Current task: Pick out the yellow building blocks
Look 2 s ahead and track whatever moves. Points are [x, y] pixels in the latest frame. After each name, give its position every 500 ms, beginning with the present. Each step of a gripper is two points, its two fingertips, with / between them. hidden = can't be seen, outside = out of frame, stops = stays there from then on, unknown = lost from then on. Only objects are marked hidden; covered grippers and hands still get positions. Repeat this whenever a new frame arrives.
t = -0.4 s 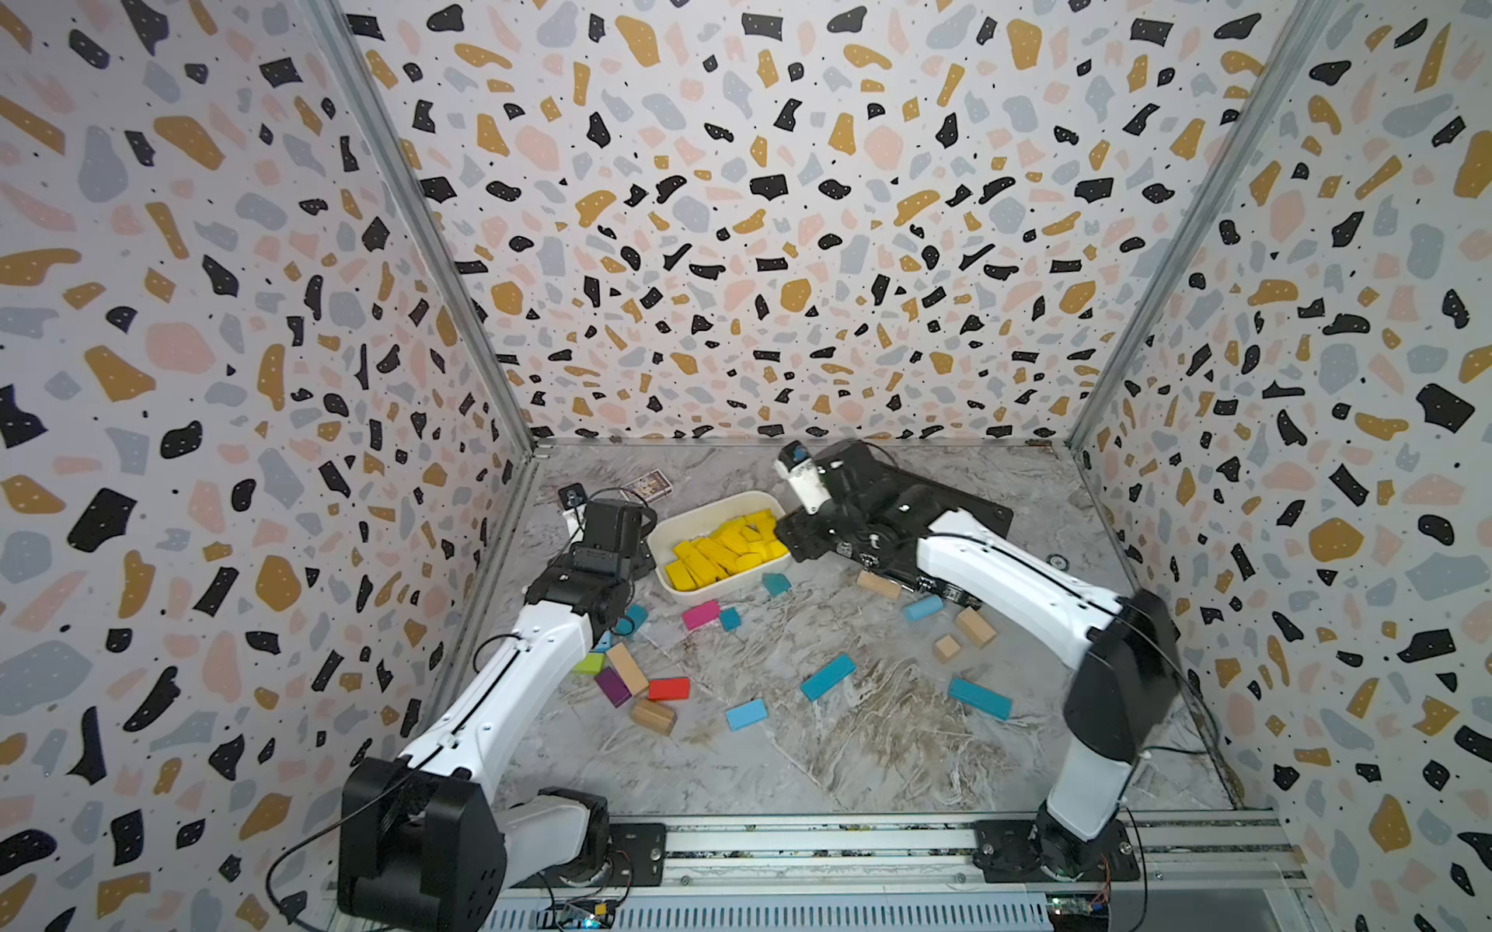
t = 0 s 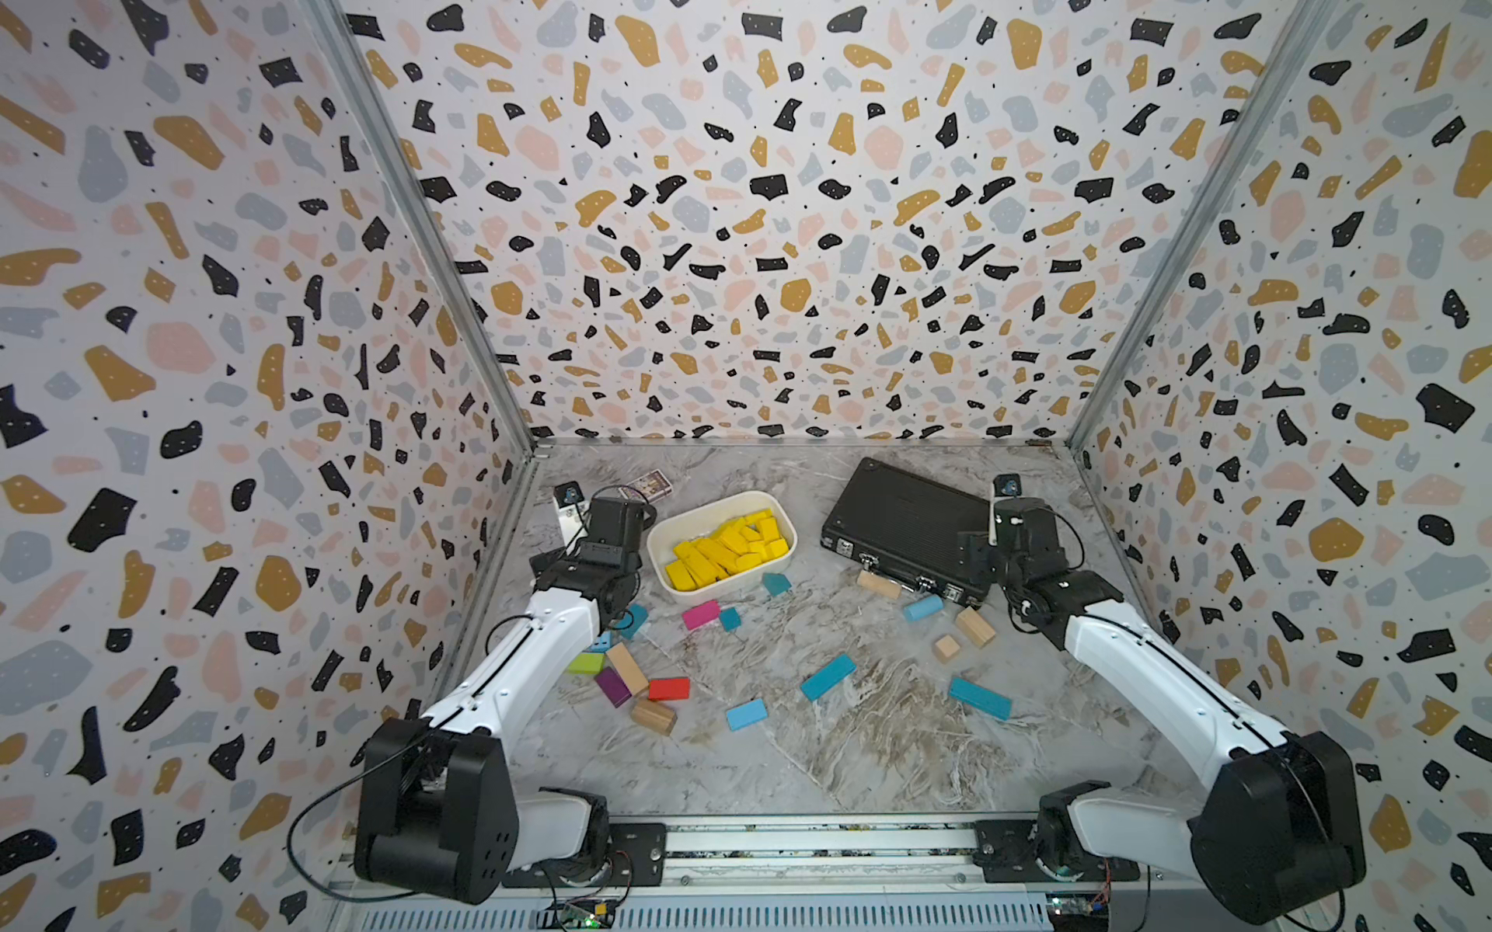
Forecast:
left gripper: [538, 562]/[634, 564] [557, 566]/[646, 566] [564, 575]/[651, 571] [569, 571]/[654, 565] [575, 580]/[659, 576]
right gripper: [963, 550]/[1012, 543] [988, 589]/[1058, 592] [992, 593]/[1068, 595] stops

